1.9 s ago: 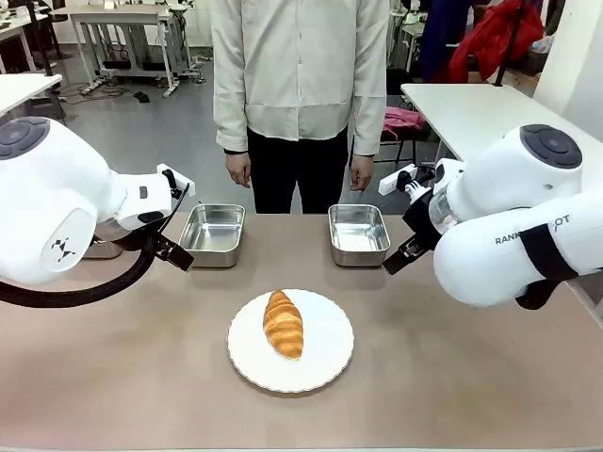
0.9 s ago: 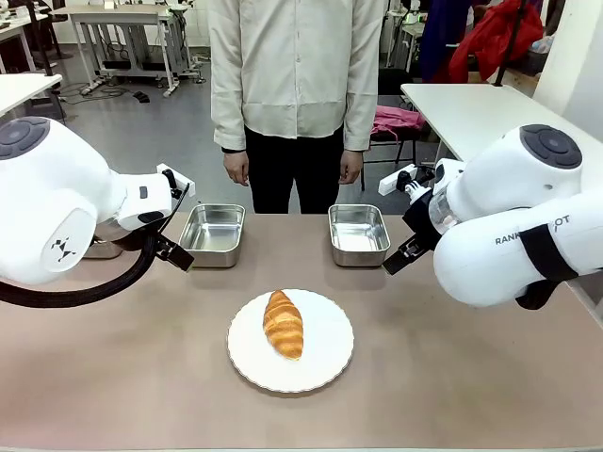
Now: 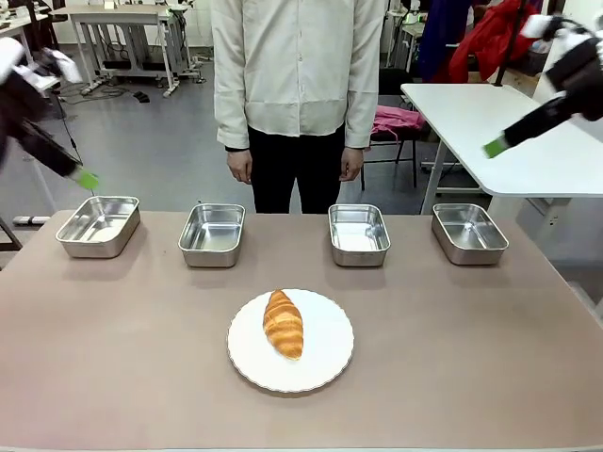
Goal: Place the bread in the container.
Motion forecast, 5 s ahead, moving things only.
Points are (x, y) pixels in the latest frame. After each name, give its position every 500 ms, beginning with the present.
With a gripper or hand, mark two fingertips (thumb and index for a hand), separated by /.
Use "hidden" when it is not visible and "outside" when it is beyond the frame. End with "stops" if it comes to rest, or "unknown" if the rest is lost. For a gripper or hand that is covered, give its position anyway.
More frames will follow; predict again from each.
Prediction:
robot's left gripper: (97, 187)/(82, 169) (46, 172)/(40, 154) (43, 174)/(37, 156) (1, 144)/outside outside outside (3, 130)/outside stops
robot's right gripper: (512, 144)/(485, 154) (538, 155)/(520, 163) (548, 154)/(528, 161) (587, 141)/(572, 151) (594, 139)/(588, 147) (600, 134)/(595, 140) stops

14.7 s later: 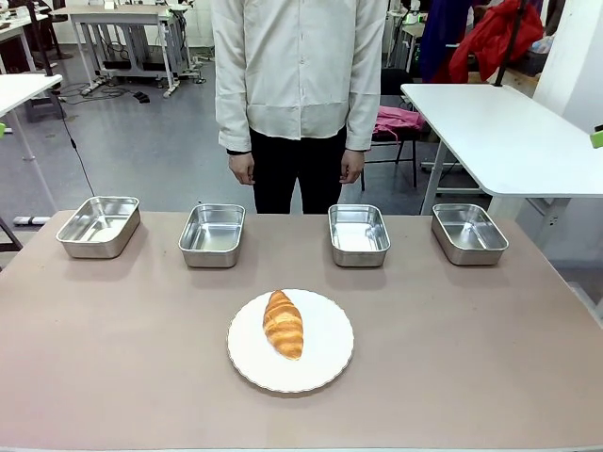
human hand on the left: (251, 178)/(253, 184) (241, 186)/(235, 195) (233, 194)/(221, 204) (232, 197)/(222, 204) (232, 198)/(222, 204) (233, 197)/(222, 204) (232, 195)/(222, 204) (231, 194)/(222, 204) (231, 194)/(222, 204) (232, 194)/(222, 204) outside
human hand on the right: (344, 176)/(341, 182) (349, 175)/(346, 180) (358, 175)/(355, 179) (382, 177)/(378, 181) (385, 179)/(380, 184) (372, 178)/(368, 184) (355, 176)/(352, 181) (341, 173)/(339, 179) stops
robot's left gripper: (3, 130)/outside (3, 130)/outside (3, 130)/outside (3, 130)/outside (3, 130)/outside (7, 128)/outside (49, 109)/(15, 91) (205, 195)/(144, 184) (261, 214)/(201, 207) (260, 218)/(199, 212) (304, 280)/(244, 275)

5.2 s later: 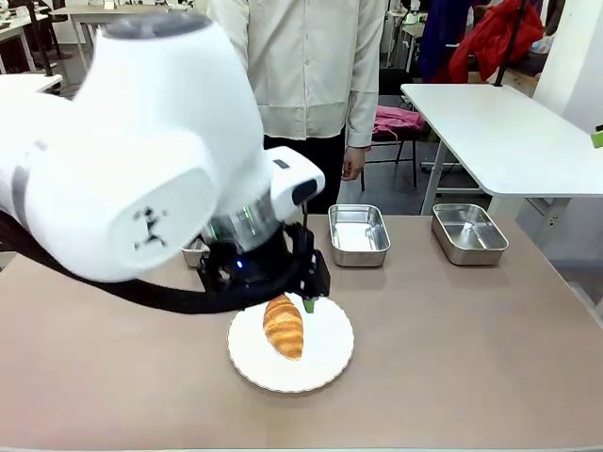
golden croissant: (284, 325) (284, 325) (284, 325) (284, 325) (284, 325) (284, 325) (284, 325) (284, 325) (284, 325) (280, 309) (268, 252)
robot's left gripper: (310, 307)/(248, 303) (324, 337)/(265, 333) (332, 340)/(274, 336) (321, 321)/(265, 319) (311, 314)/(260, 316) (305, 316)/(257, 320) (308, 319)/(261, 323) (303, 324)/(268, 327) (298, 325)/(272, 327) (297, 325)/(273, 327) (284, 258)/(261, 259)

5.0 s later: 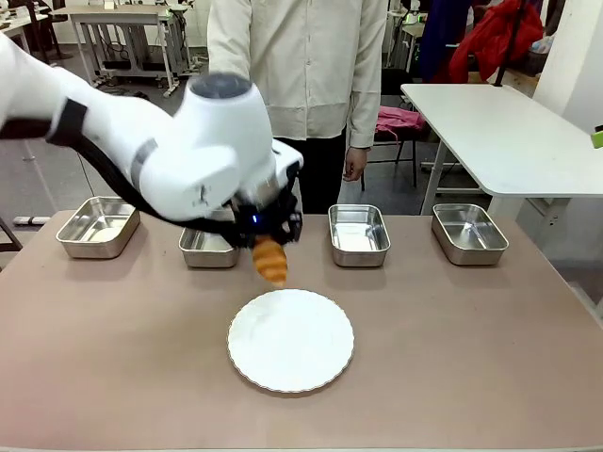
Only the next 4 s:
golden croissant: (268, 252) (220, 208) (213, 209) (213, 222) (209, 235) (213, 237) stops
robot's left gripper: (284, 258)/(261, 259) (238, 211)/(217, 212) (229, 213)/(209, 213) (230, 224)/(208, 223) (237, 216)/(200, 214) (239, 215)/(203, 214) (238, 211)/(201, 209) (201, 204)/(158, 204) (178, 240)/(133, 240)

